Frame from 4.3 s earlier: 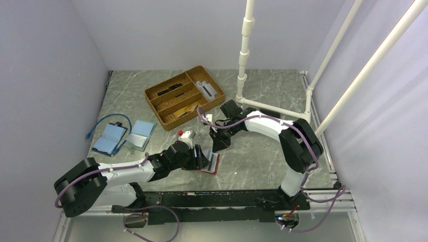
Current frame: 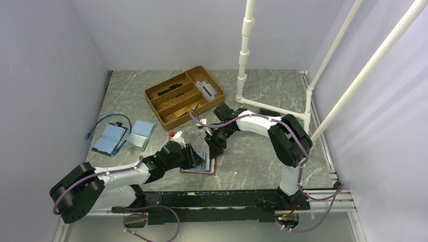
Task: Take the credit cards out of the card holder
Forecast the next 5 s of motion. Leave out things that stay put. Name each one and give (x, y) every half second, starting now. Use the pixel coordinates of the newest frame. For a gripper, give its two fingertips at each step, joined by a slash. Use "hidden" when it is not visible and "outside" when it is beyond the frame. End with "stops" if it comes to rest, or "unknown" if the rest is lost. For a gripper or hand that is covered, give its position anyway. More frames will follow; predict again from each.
robot's right gripper: (210, 159)/(210, 155) (205, 156)/(206, 153) (207, 155)/(209, 151) (205, 153)/(206, 150) (205, 155)/(208, 151) (204, 156)/(206, 153) (202, 156)/(204, 153) (202, 155)/(203, 153) (202, 157)/(205, 152) stops

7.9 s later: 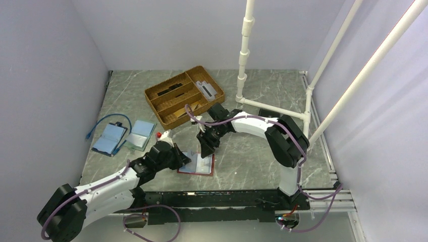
red card holder: (196, 164) (194, 158) (194, 153) (197, 151) (196, 153) (197, 155) (201, 156) (201, 155) (201, 154) (200, 151) (199, 148)
silver credit card: (204, 164) (200, 158) (198, 153) (201, 151) (202, 153) (204, 155) (207, 156) (208, 155) (208, 154) (208, 149) (208, 143)
robot's left gripper: (190, 159)/(190, 159) (191, 154)/(191, 154) (193, 151)/(193, 151) (192, 150)/(193, 150) (189, 152)/(190, 152) (188, 154)/(188, 154) (184, 160)/(184, 160) (189, 156)/(190, 156) (192, 153)/(192, 153) (189, 153)/(189, 153) (185, 152)/(187, 151)
robot's right gripper: (202, 157)/(204, 153) (198, 158)/(199, 155) (199, 155)/(200, 153) (200, 155)/(200, 155) (200, 156)/(200, 156) (201, 159)/(201, 159) (205, 158)/(205, 158) (206, 157)/(206, 157) (206, 156)/(206, 156) (212, 151)/(212, 151) (216, 147)/(216, 147)

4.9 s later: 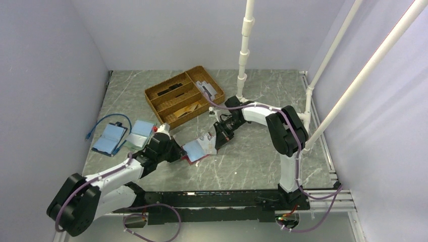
silver credit card: (208, 143) (207, 141) (208, 141) (208, 142) (208, 141) (208, 141) (208, 141) (207, 141) (207, 141) (204, 136) (202, 110)
robot's left gripper: (186, 152)/(186, 152) (189, 149)/(198, 148) (197, 146)/(206, 147) (204, 146)/(205, 146) (205, 145)/(208, 145) (206, 144)/(208, 144) (203, 143)/(207, 143) (200, 142)/(205, 143) (203, 144)/(207, 144) (206, 142)/(206, 142) (196, 105)/(196, 105)
robot's right gripper: (216, 148)/(216, 148) (216, 146)/(216, 146) (214, 146)/(214, 146) (214, 148)/(214, 148) (215, 147)/(215, 147) (214, 147)/(214, 147) (214, 146)/(214, 146) (213, 146)/(213, 146) (212, 146)/(212, 146) (213, 146)/(214, 144) (222, 128)/(225, 120)

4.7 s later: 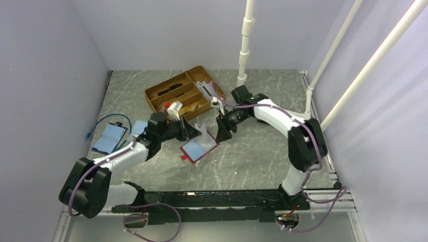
silver credit card: (201, 130) (202, 99) (205, 92) stops
robot's left gripper: (201, 133)/(201, 133) (199, 97)/(199, 97) (205, 86)/(205, 86) (203, 88)/(208, 85) (175, 88)/(190, 83) (175, 126)/(185, 121) (195, 144)/(202, 140) (199, 149)/(203, 146) (201, 148)/(205, 144) (201, 148)/(205, 144) (198, 150)/(203, 146)
robot's right gripper: (216, 142)/(218, 136) (223, 129)/(227, 121) (223, 129)/(226, 120) (223, 129)/(226, 120) (221, 134)/(223, 125) (216, 139)/(218, 132) (213, 142)/(216, 138) (211, 142)/(214, 140) (210, 141)/(214, 139) (209, 142)/(213, 140) (210, 143)/(210, 143)

